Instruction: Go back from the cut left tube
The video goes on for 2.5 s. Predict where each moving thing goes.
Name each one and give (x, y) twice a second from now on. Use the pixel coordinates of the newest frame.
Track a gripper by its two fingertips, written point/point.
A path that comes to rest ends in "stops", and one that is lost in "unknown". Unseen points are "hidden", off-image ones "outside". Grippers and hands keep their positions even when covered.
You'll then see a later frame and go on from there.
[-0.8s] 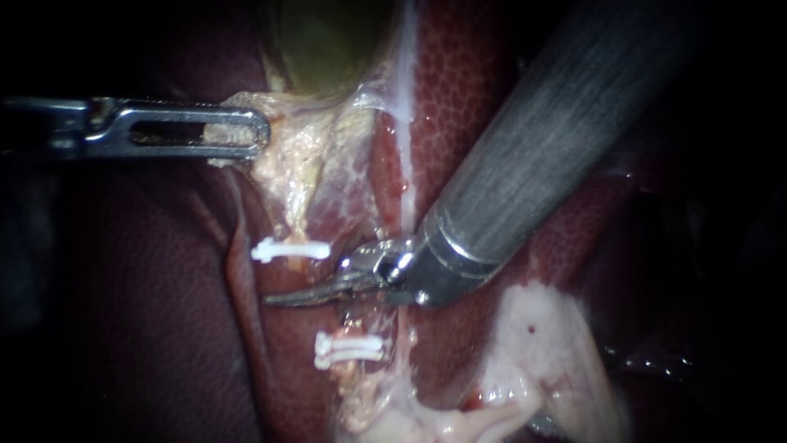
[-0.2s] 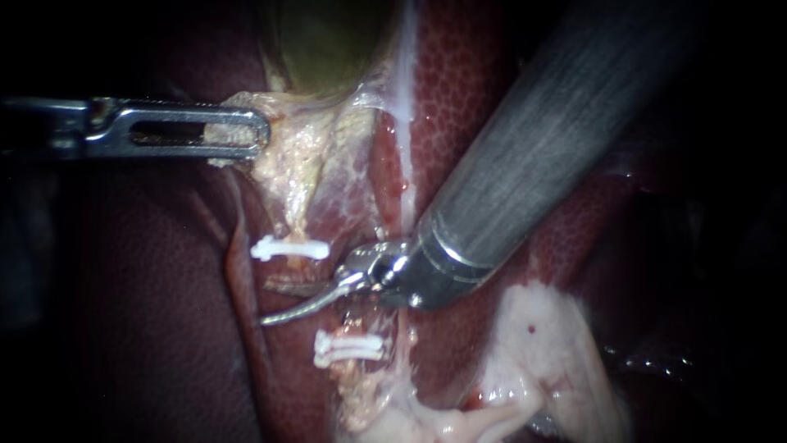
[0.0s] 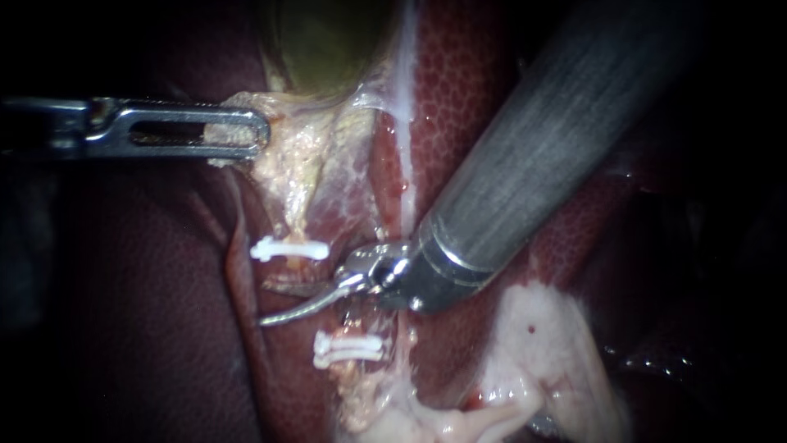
gallbladder with clipped duct: (312, 111) (312, 111) (312, 111) (321, 115) (329, 118) (334, 121)
left gripper: (269, 133)/(263, 139) (268, 133)/(262, 139) (267, 133)/(261, 139) (287, 141)/(281, 147) (307, 149)/(300, 155) (318, 154)/(312, 160)
right gripper: (261, 322)/(264, 284) (303, 354)/(291, 309) (381, 333)/(365, 278) (420, 312)/(407, 253) (459, 291)/(449, 227) (482, 278)/(475, 212)

